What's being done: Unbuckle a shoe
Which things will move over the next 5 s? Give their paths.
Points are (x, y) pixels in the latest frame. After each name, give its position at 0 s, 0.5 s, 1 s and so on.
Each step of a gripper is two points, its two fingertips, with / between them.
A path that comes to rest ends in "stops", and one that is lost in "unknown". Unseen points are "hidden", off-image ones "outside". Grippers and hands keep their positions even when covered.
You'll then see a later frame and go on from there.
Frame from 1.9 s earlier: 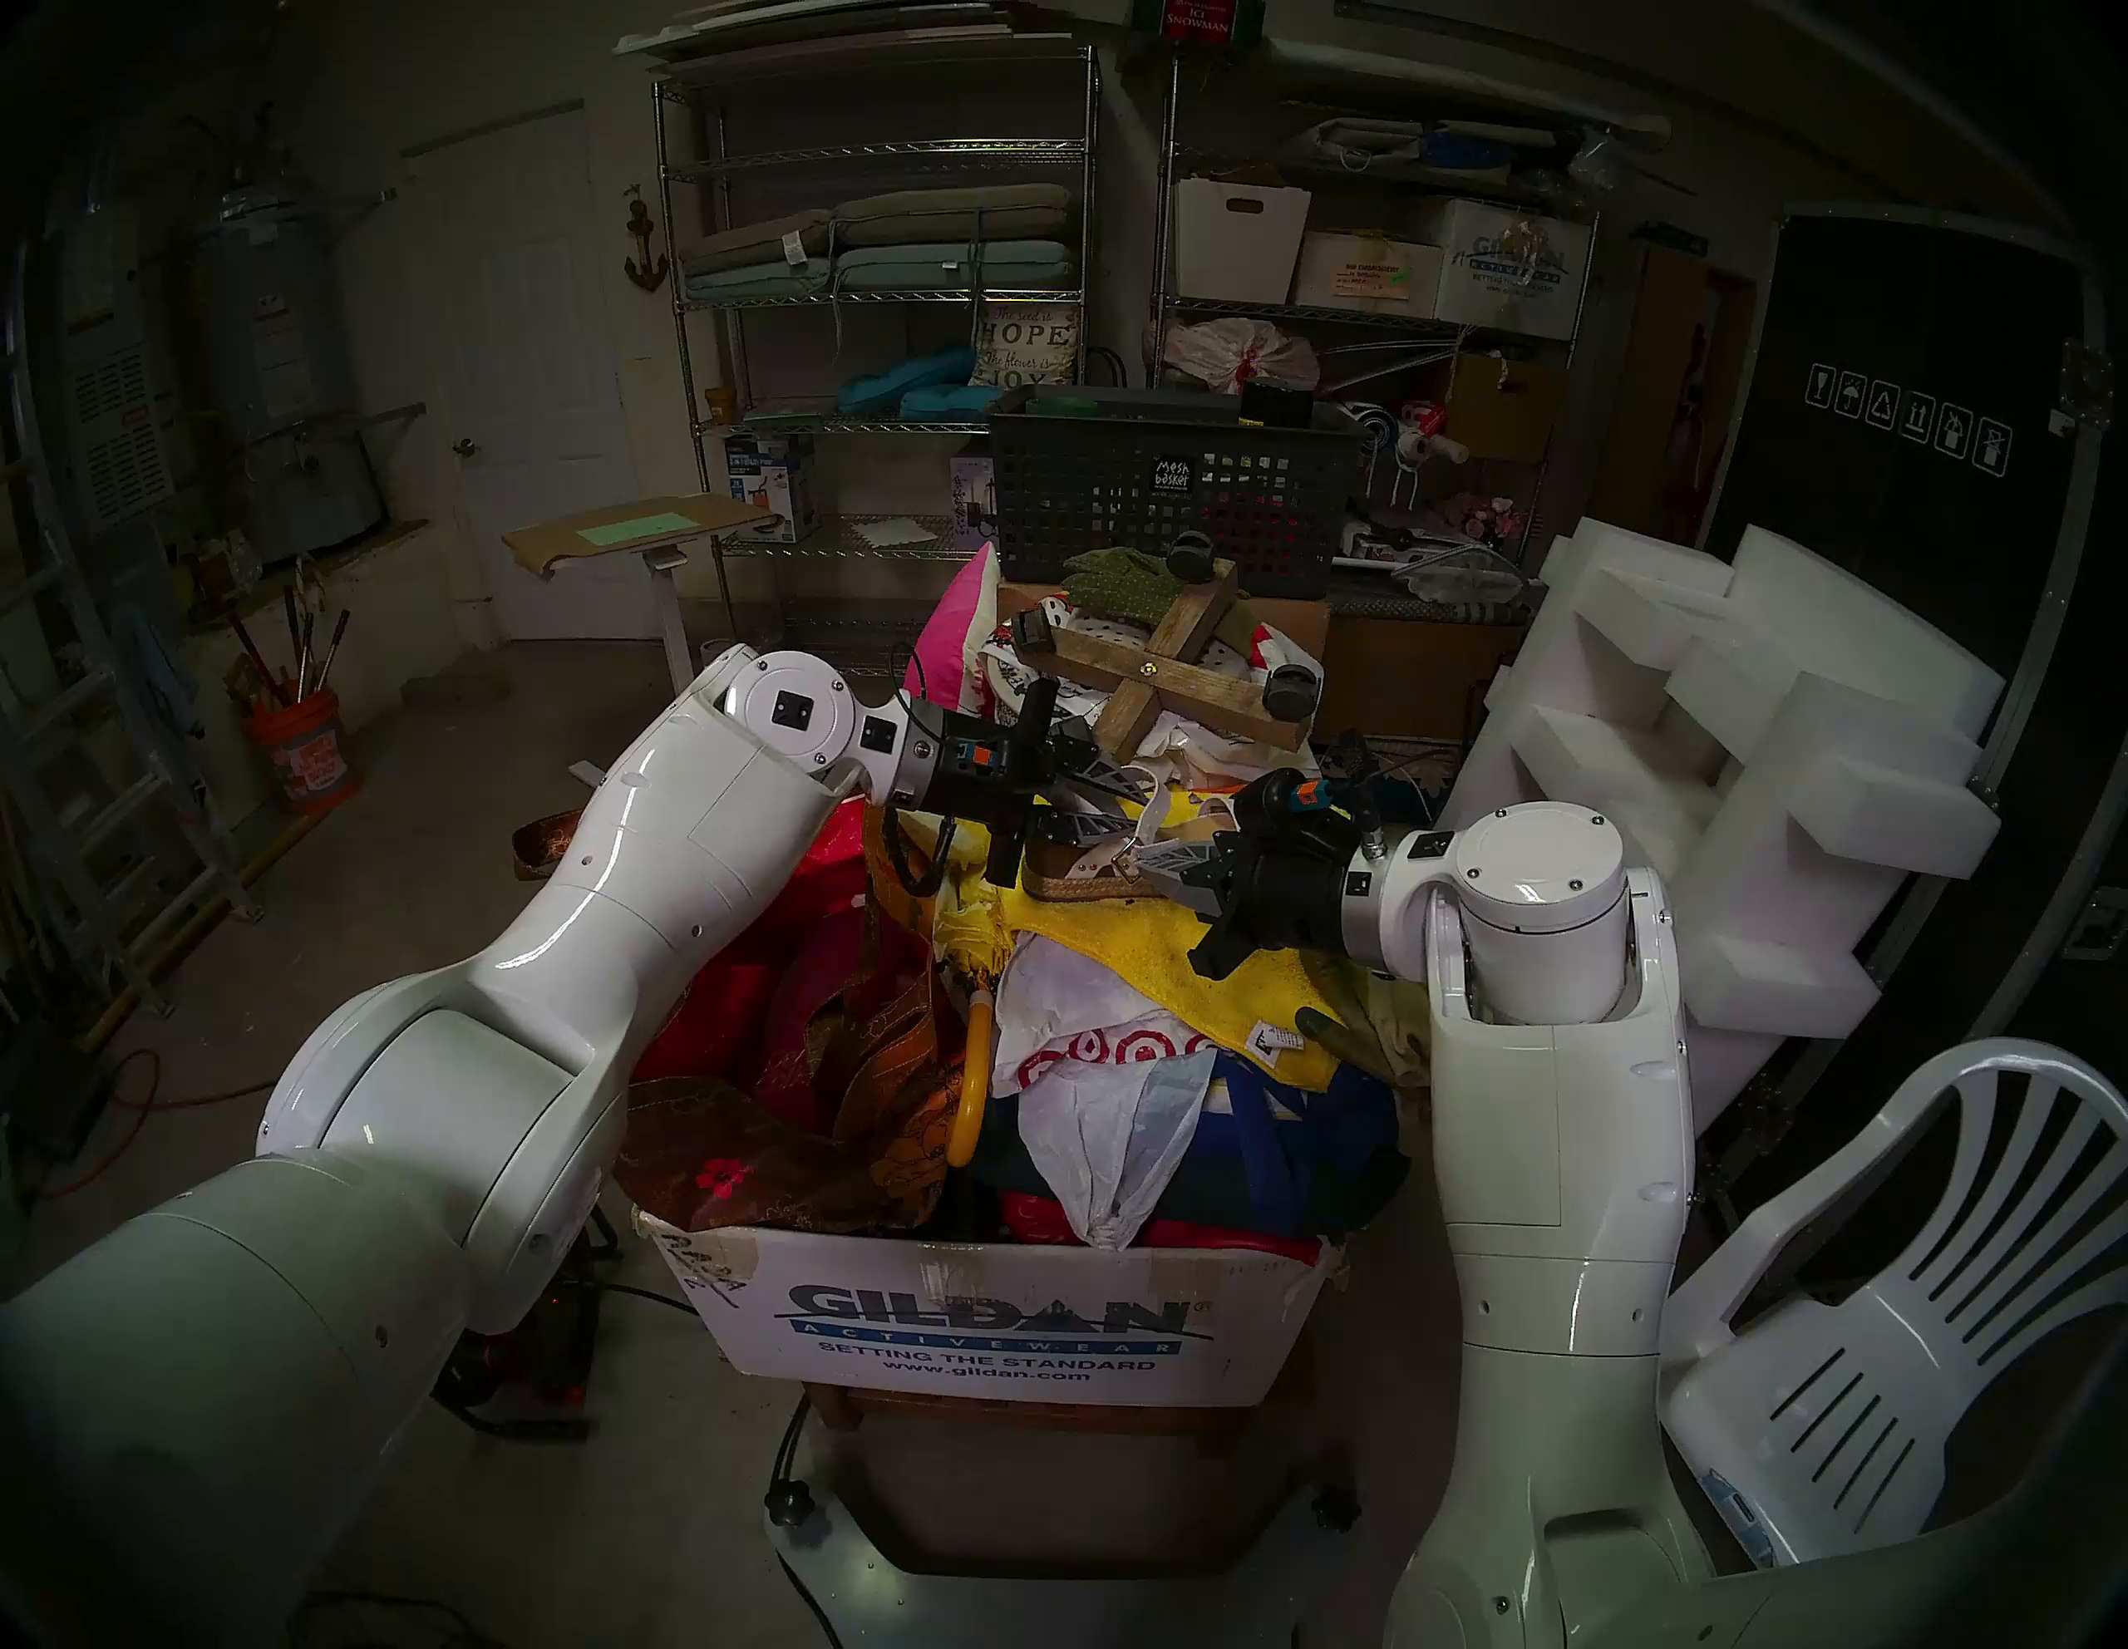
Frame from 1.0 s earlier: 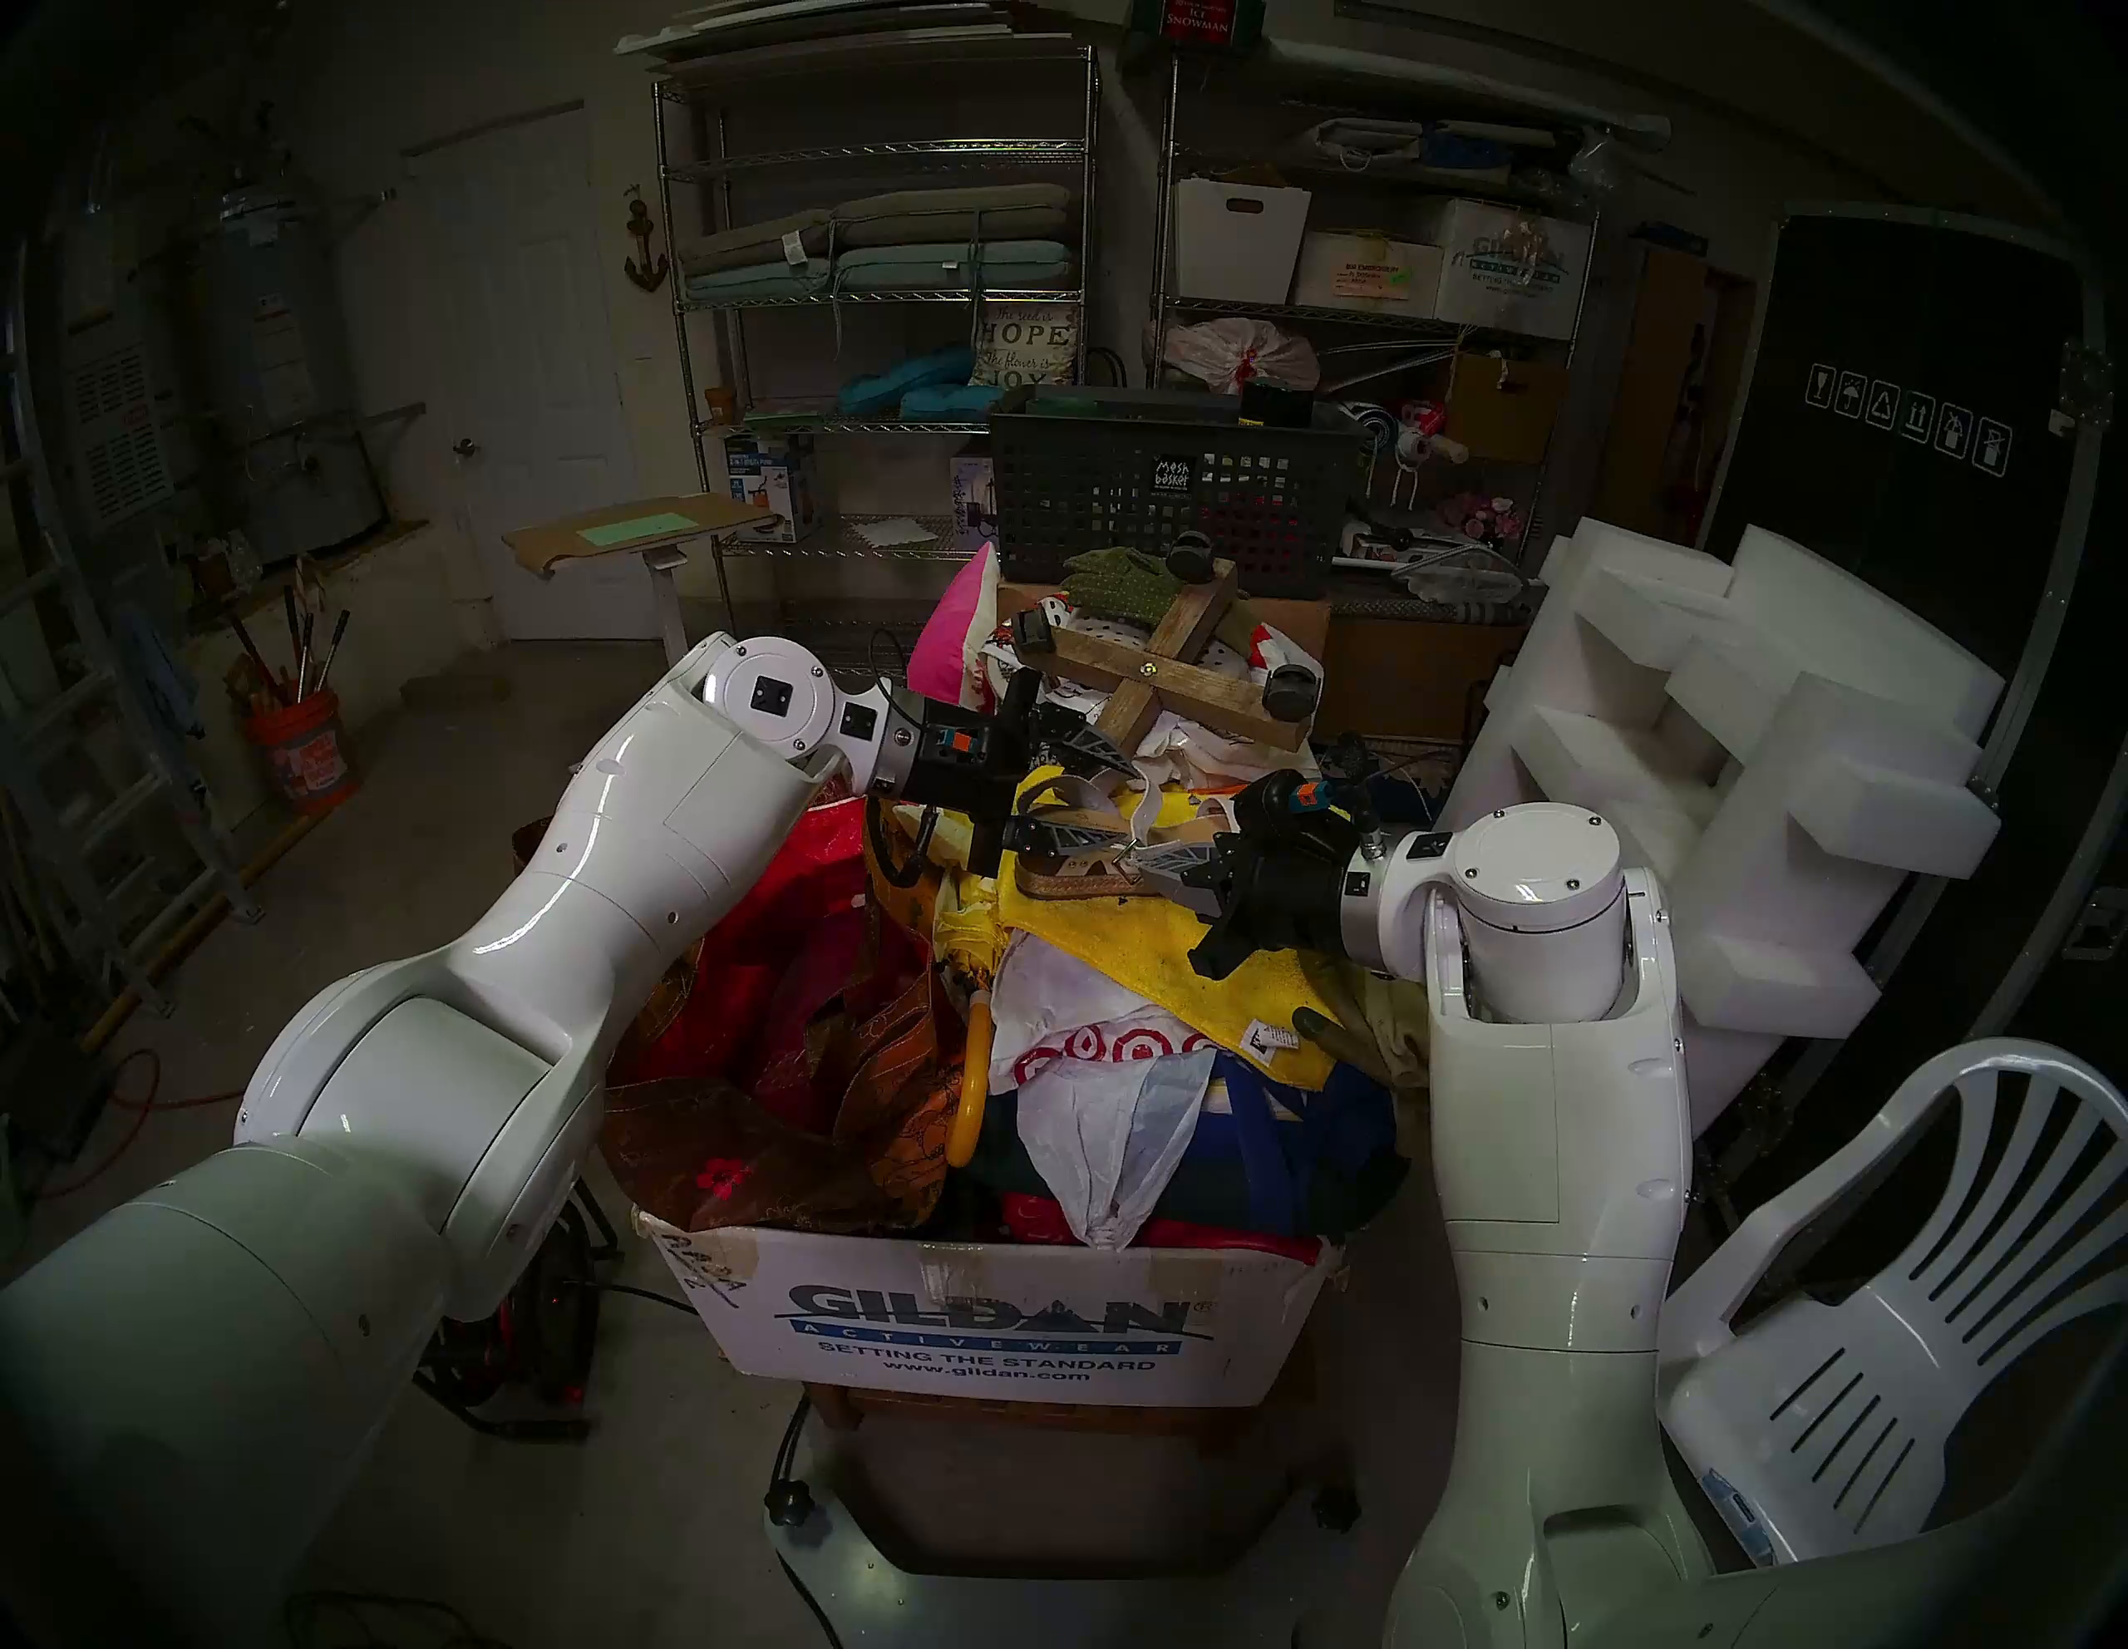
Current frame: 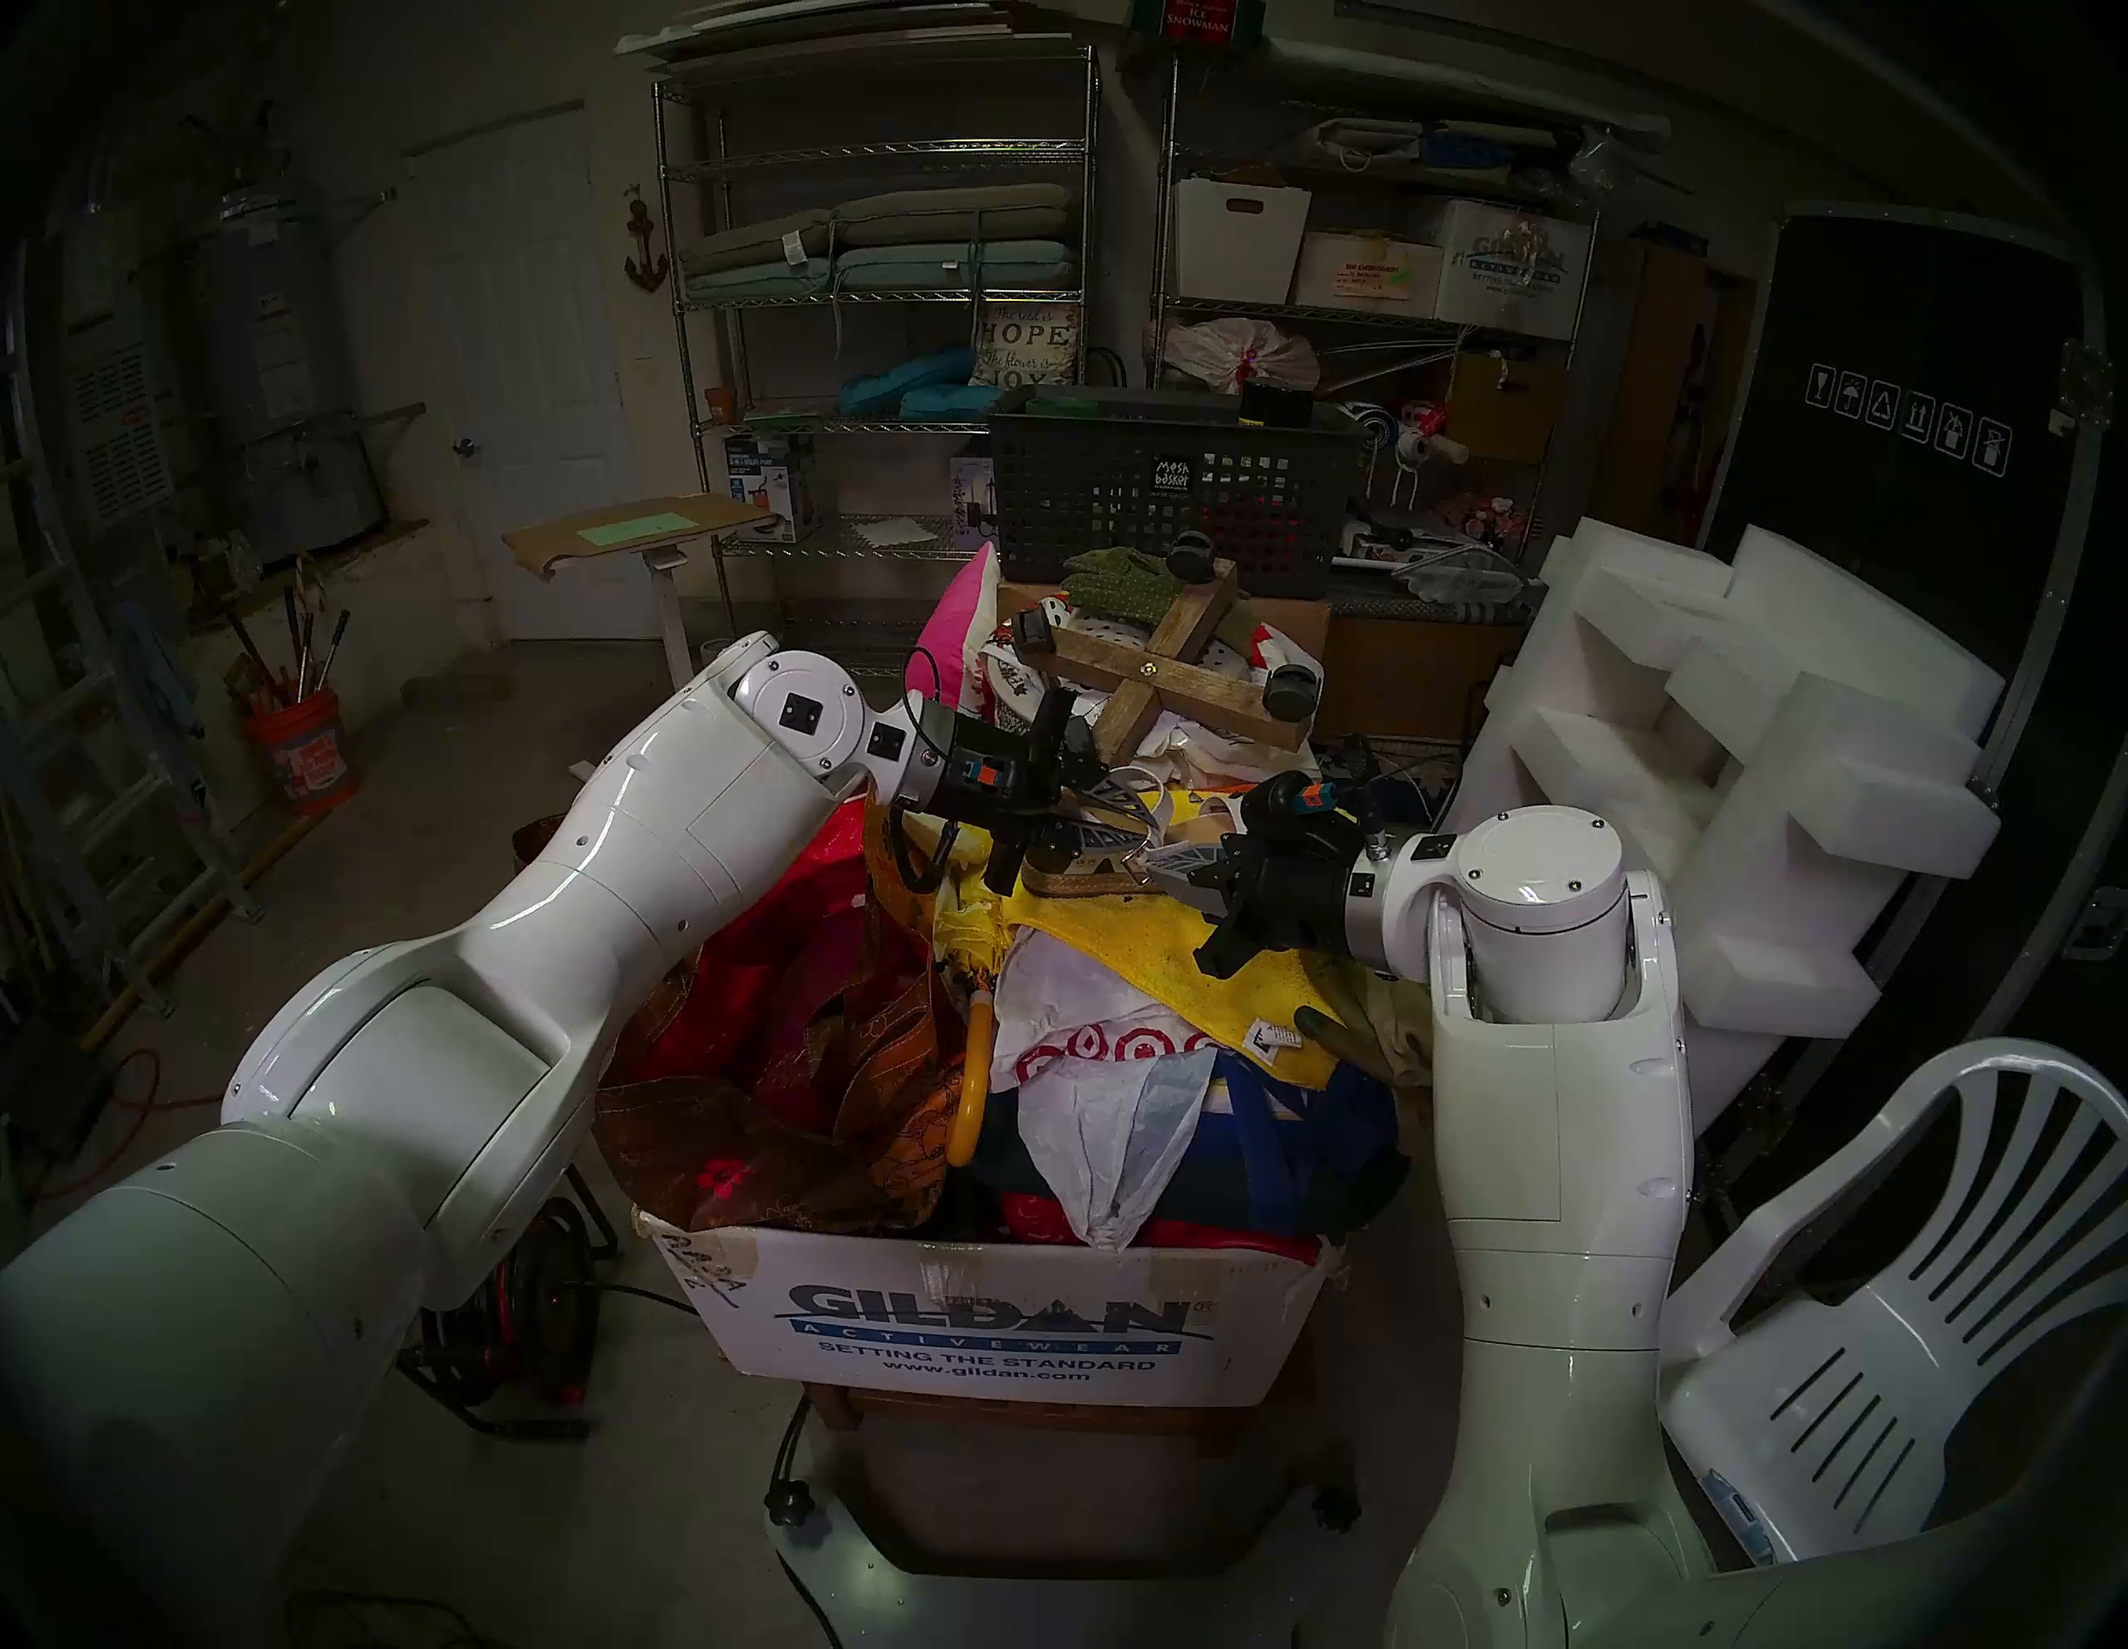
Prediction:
robot's left gripper: (1164, 799)/(1143, 860) (1151, 823)/(1143, 846) (1135, 828)/(1128, 847) (1108, 789)/(1103, 808) (1091, 778)/(1087, 797) (1099, 804)/(1094, 826) stops

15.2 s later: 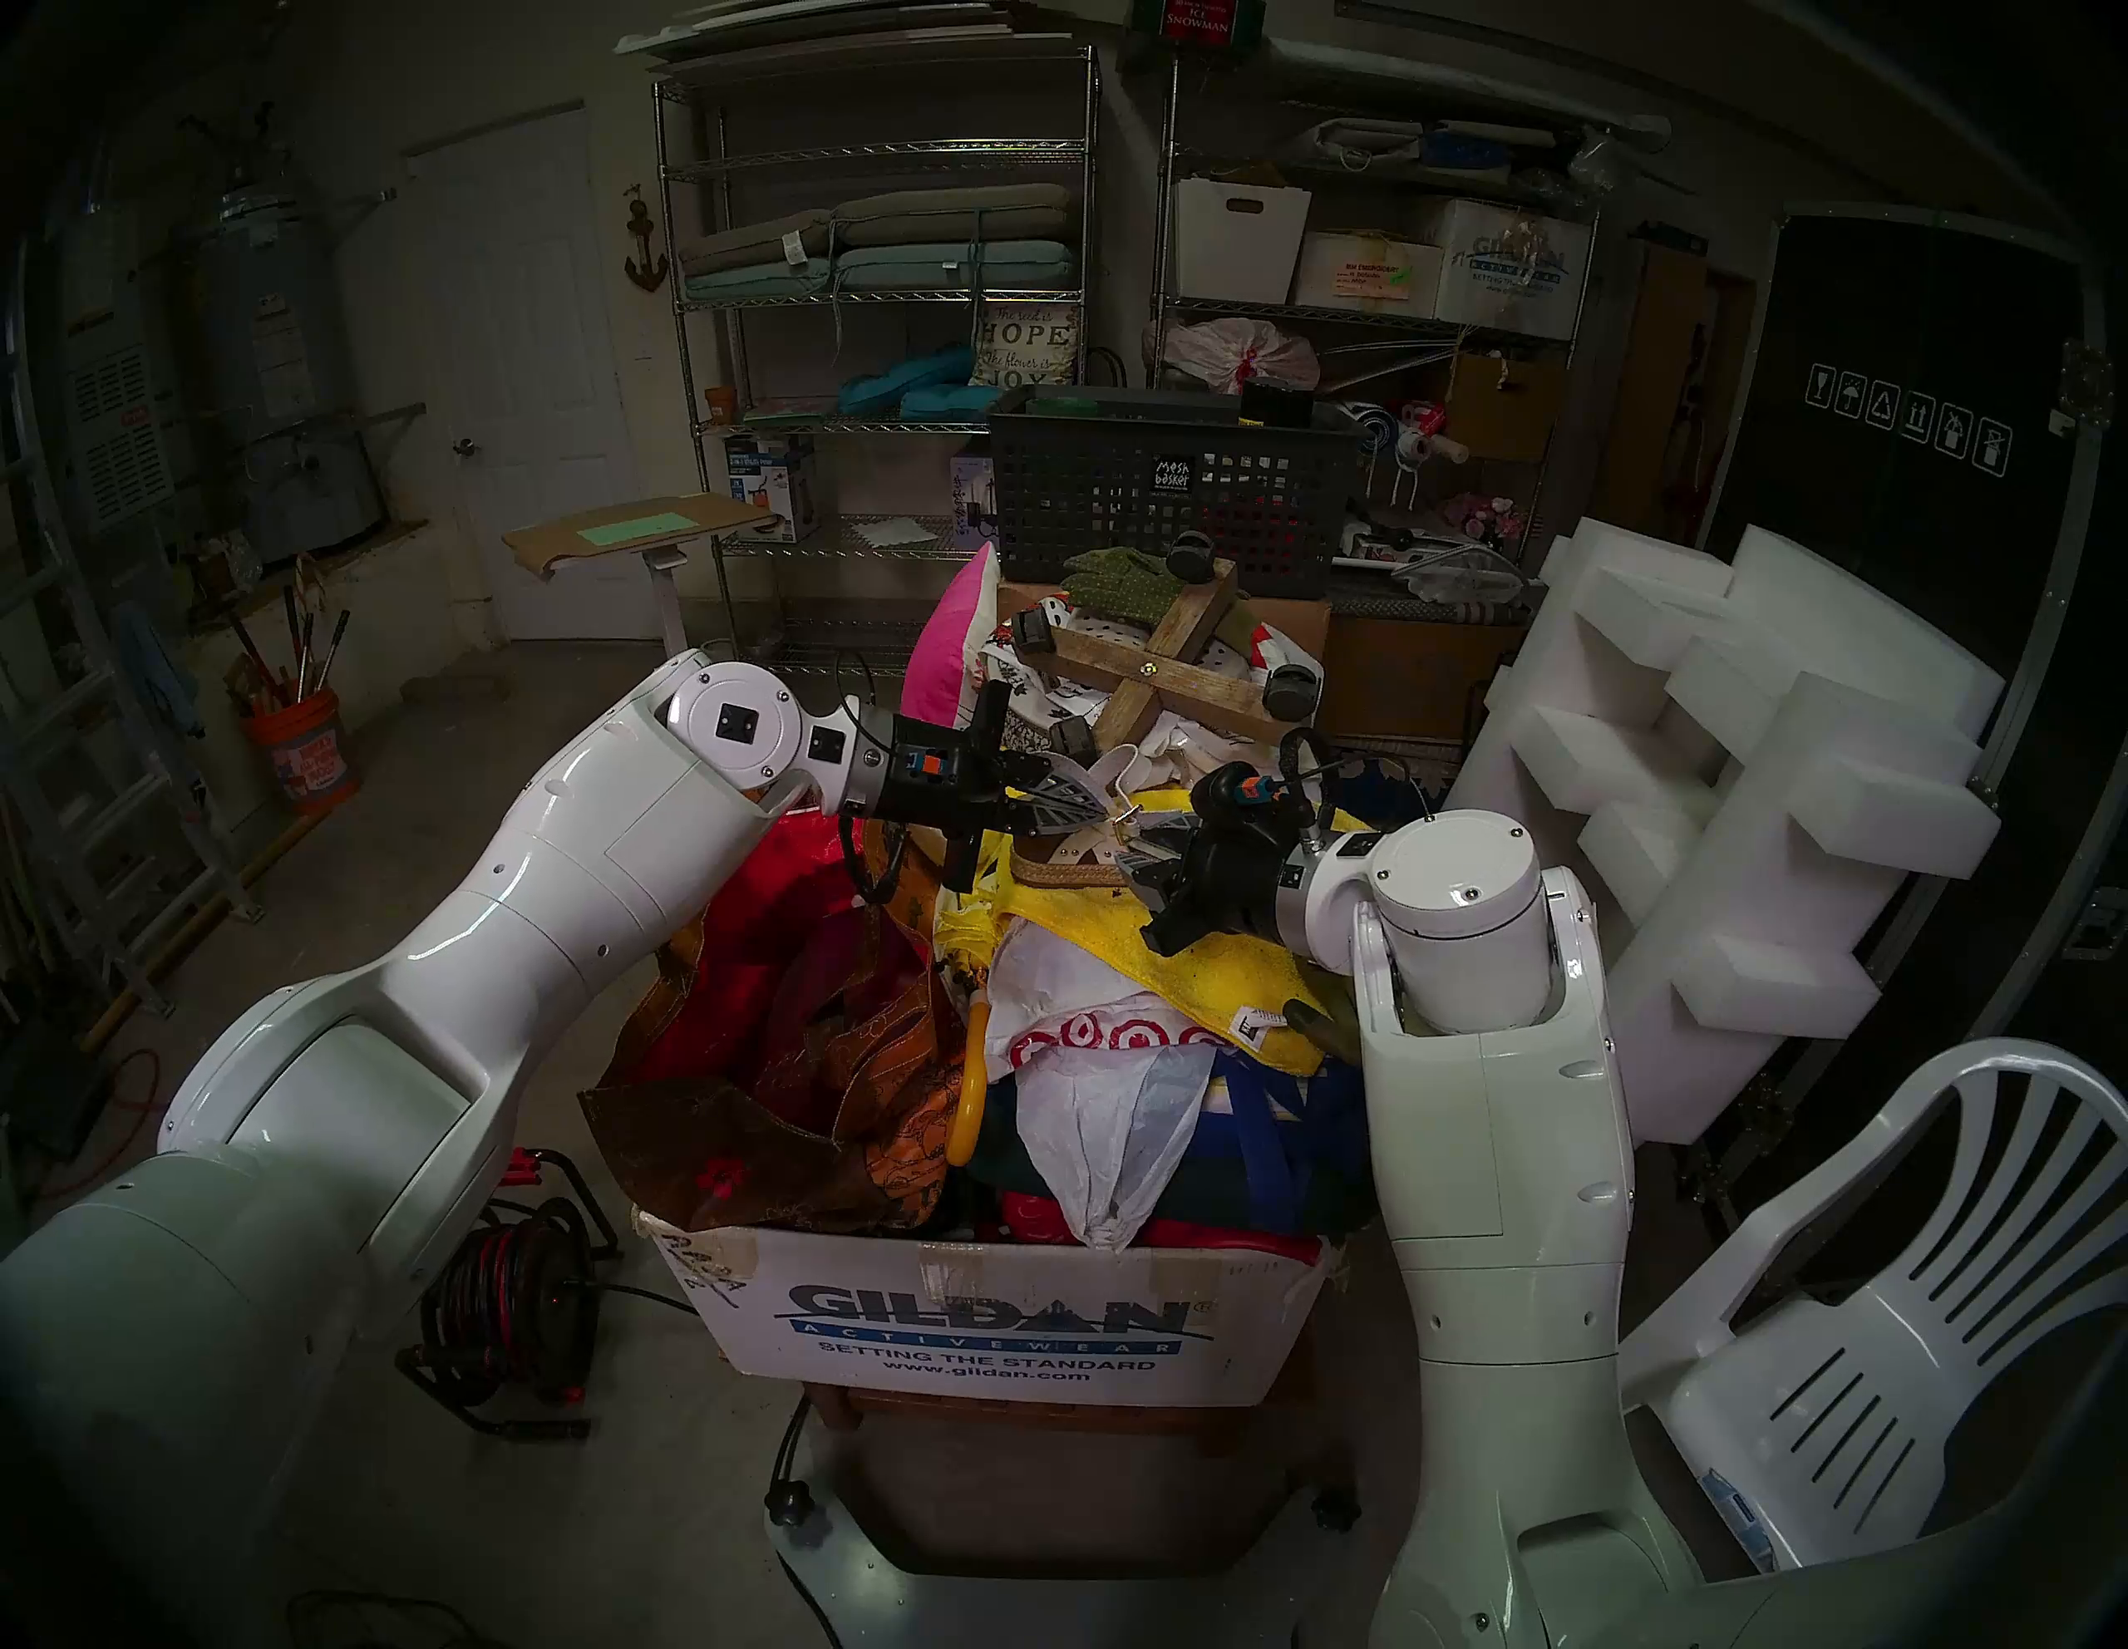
robot's left gripper: (1107, 804)/(1104, 819) (1111, 804)/(1108, 820) (1116, 806)/(1113, 821) (1119, 808)/(1116, 823) (1127, 808)/(1124, 823) (1133, 806)/(1129, 821) (1131, 803)/(1128, 819) (1120, 804)/(1117, 819) (1113, 799)/(1111, 815) (1115, 779)/(1110, 807) (1110, 736)/(1094, 839)

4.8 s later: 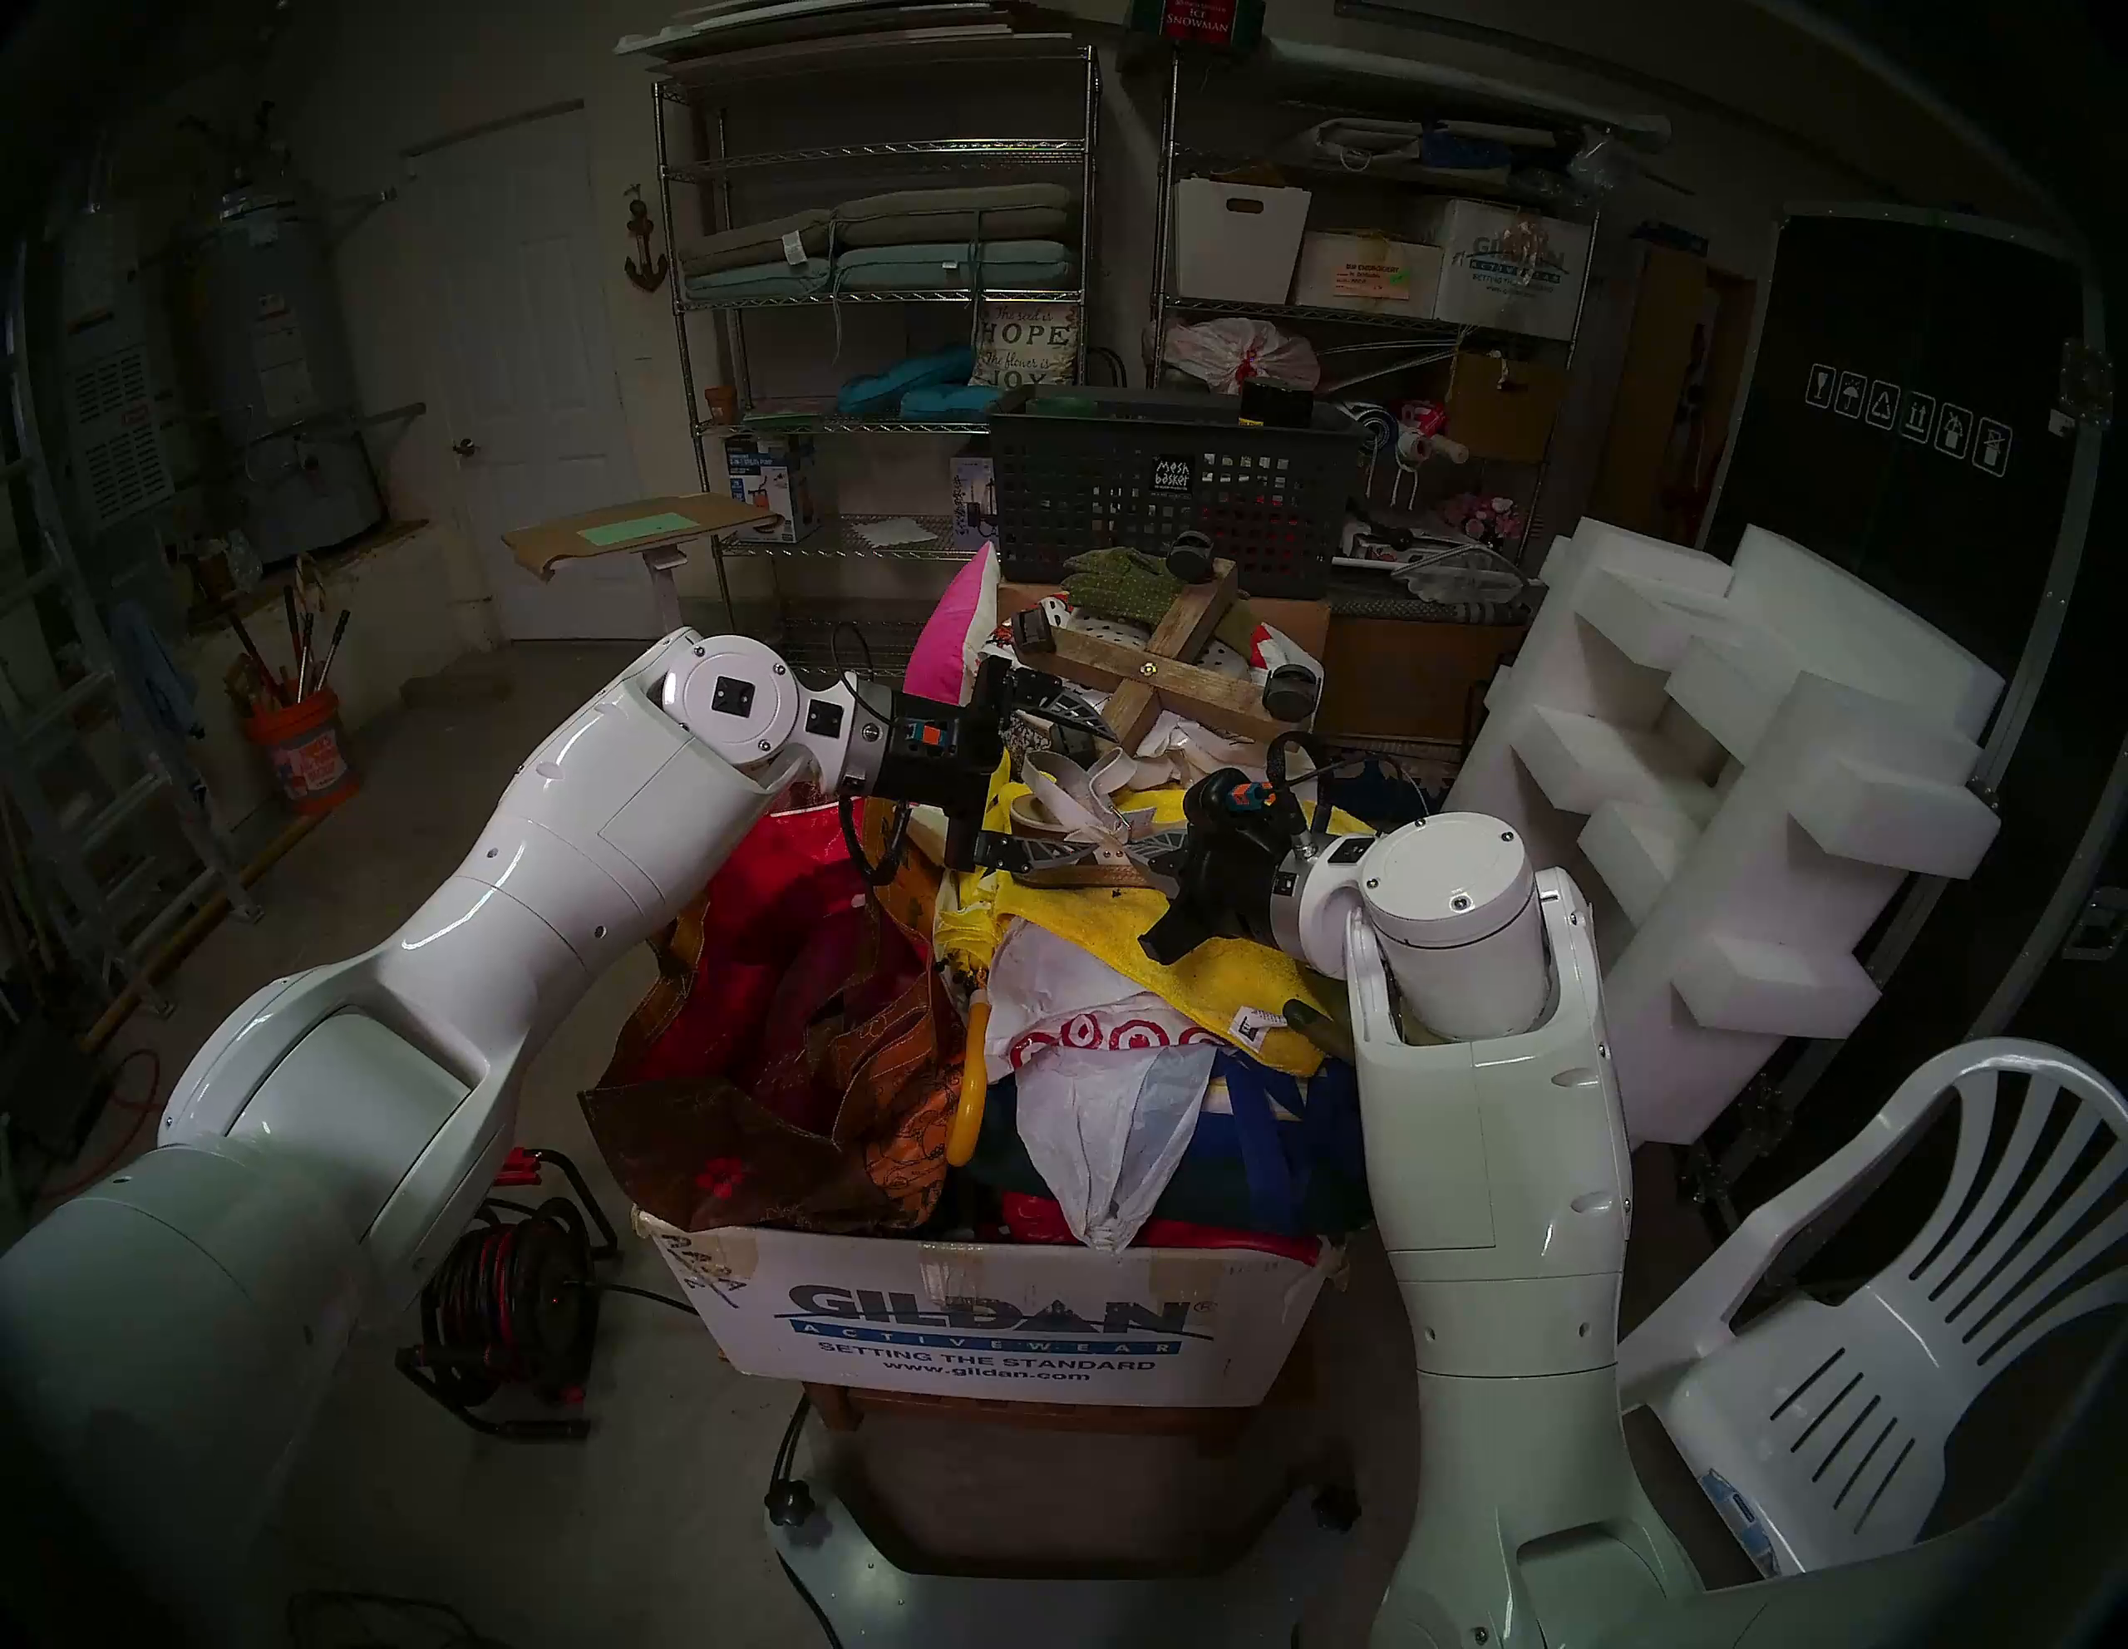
robot's left gripper: (1117, 737)/(1099, 840) (1105, 735)/(1089, 835) (1105, 708)/(1087, 803) (1104, 680)/(1085, 767) (1112, 676)/(1096, 754) (1118, 701)/(1093, 784) (1104, 724)/(1077, 806) stops

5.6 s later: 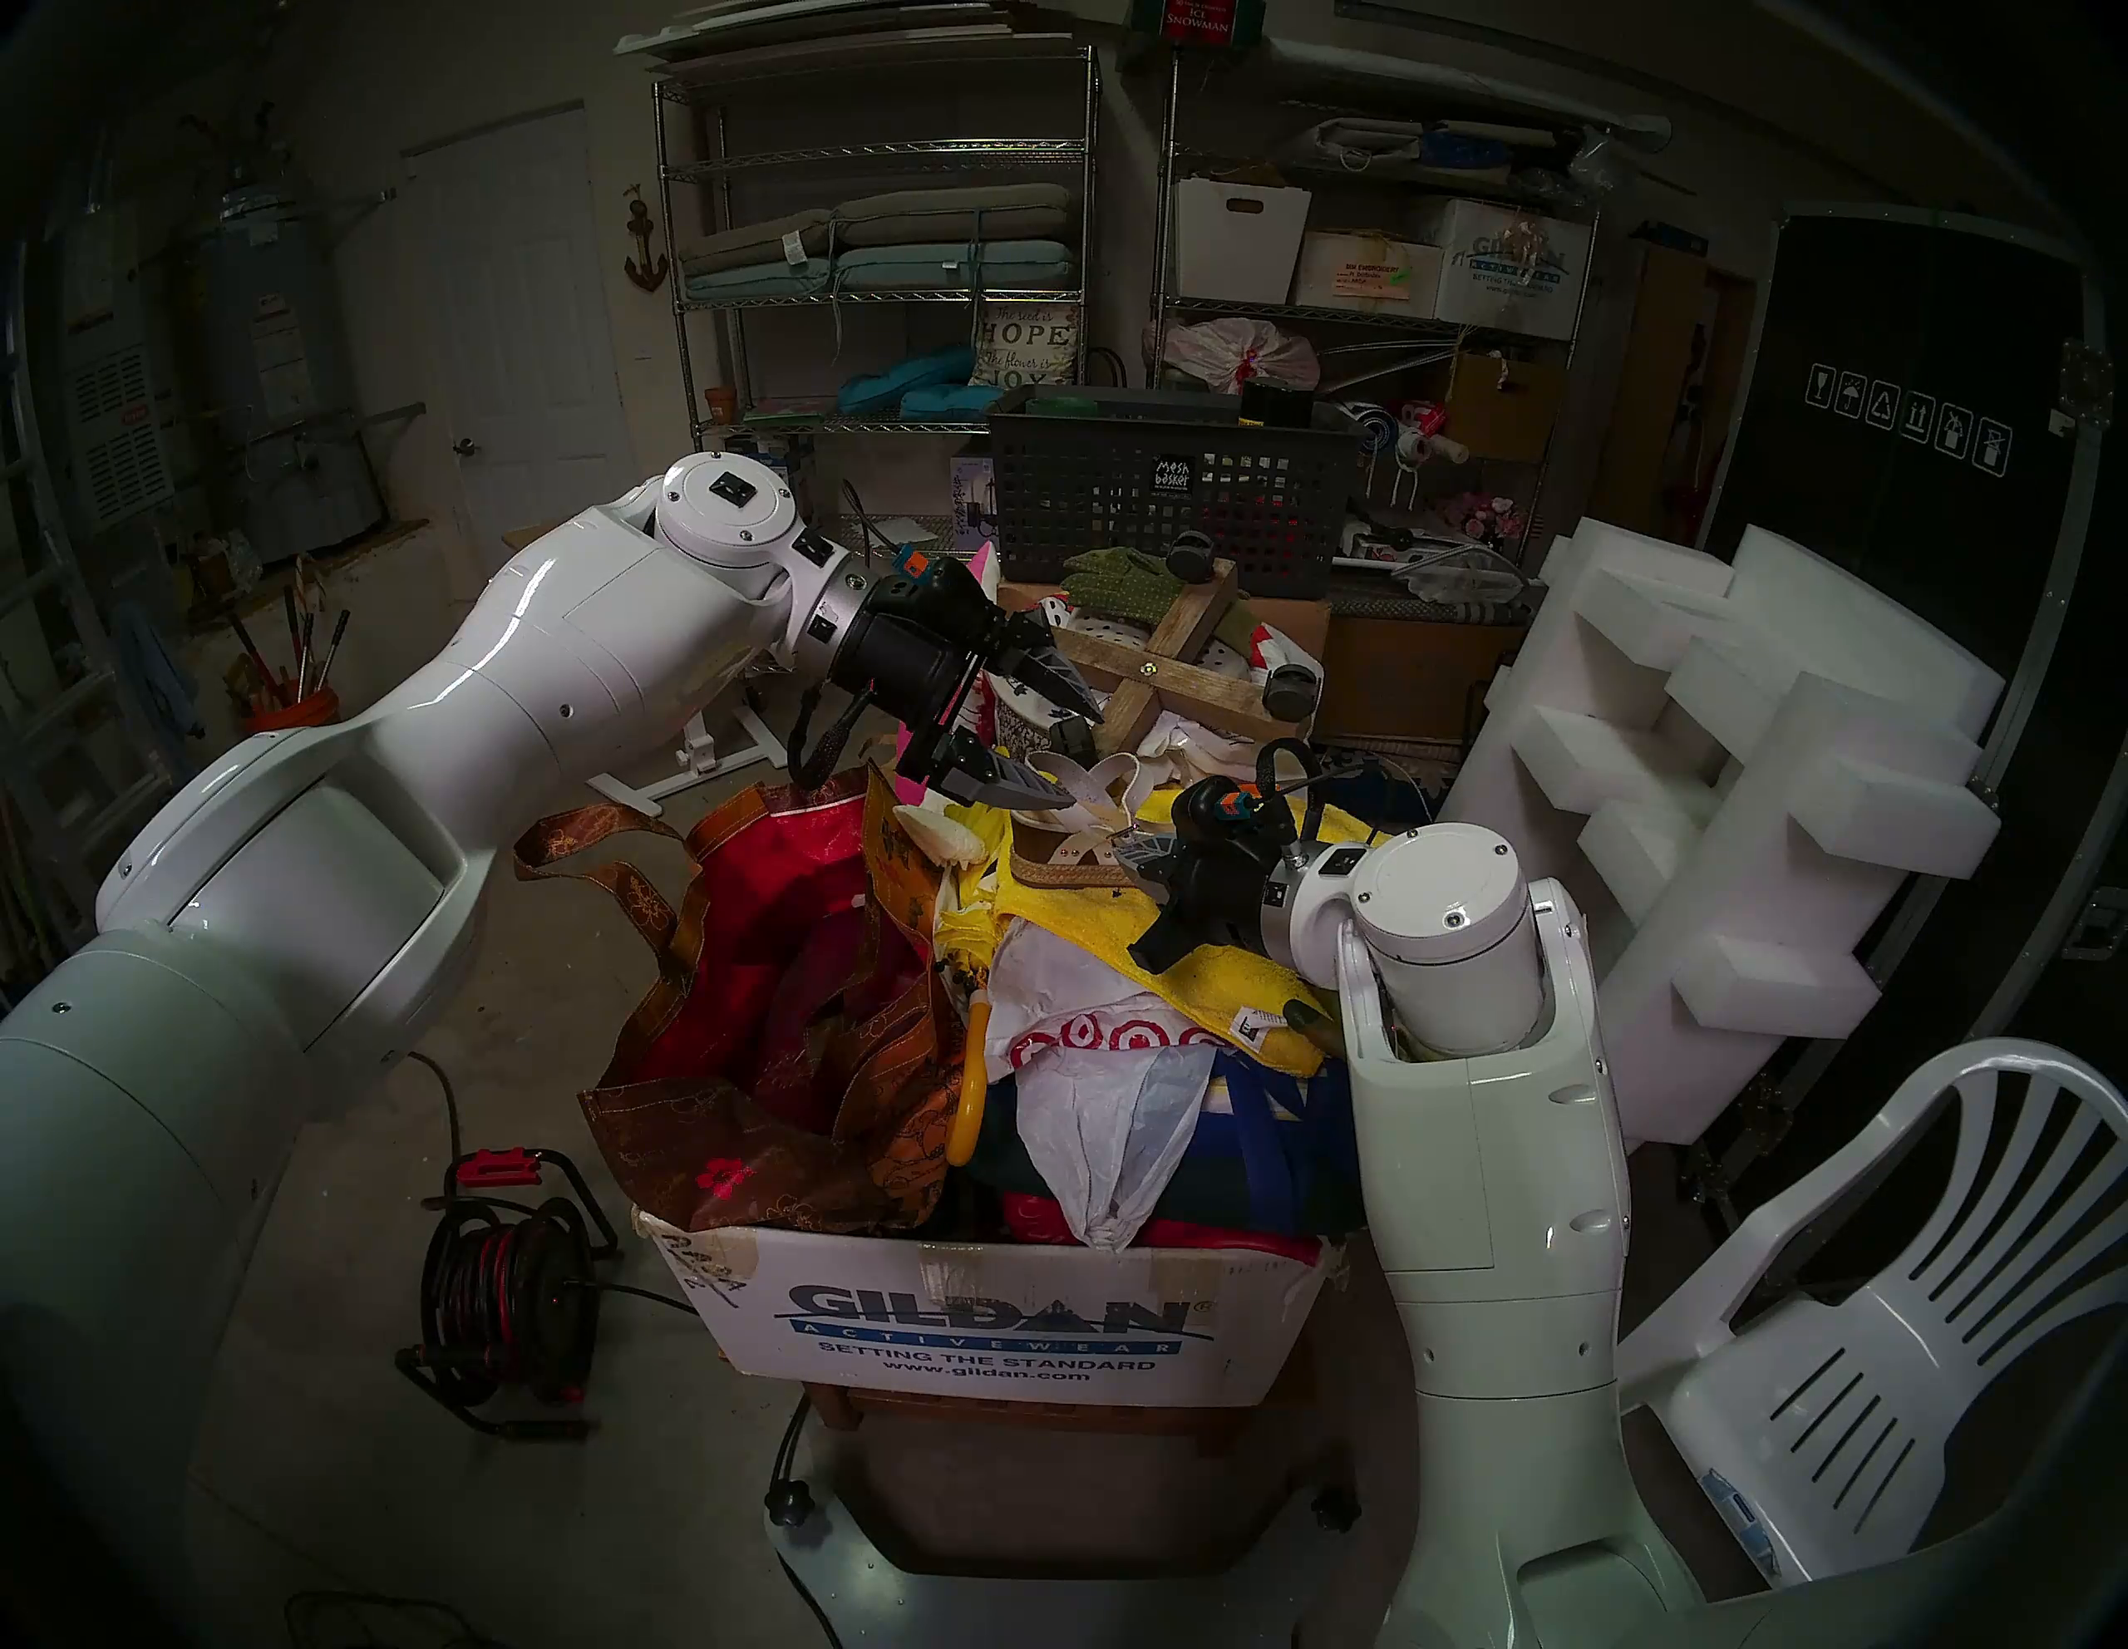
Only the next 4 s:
robot's left gripper: (1103, 716)/(1076, 797) (1095, 726)/(1075, 788) (1112, 745)/(1085, 800) (1134, 723)/(1103, 789) (1161, 751)/(1125, 817) (1147, 775)/(1111, 840) (1157, 753)/(1122, 819) stops

